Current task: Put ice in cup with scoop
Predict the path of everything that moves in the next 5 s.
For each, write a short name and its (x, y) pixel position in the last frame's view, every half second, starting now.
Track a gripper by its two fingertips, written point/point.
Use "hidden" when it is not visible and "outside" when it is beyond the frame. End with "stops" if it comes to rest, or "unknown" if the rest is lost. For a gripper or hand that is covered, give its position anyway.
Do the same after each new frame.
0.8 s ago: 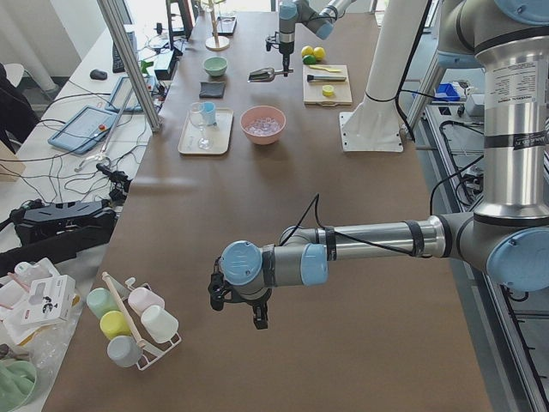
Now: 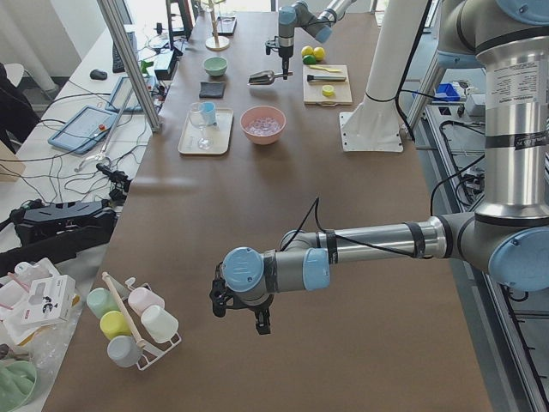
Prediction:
robot's left gripper: (266, 324)/(263, 292) (266, 324)/(263, 292) (265, 323)/(262, 290) (264, 322)/(262, 290) (261, 318)/(259, 286) (256, 317)/(256, 285) stops
robot's right gripper: (287, 77)/(287, 75) (287, 79)/(287, 74) (292, 77)/(290, 68) (287, 65)/(284, 56) (280, 52)/(277, 42) (272, 33)/(271, 23) (278, 15)/(277, 7) (279, 13)/(279, 5) (273, 8)/(274, 0) stops

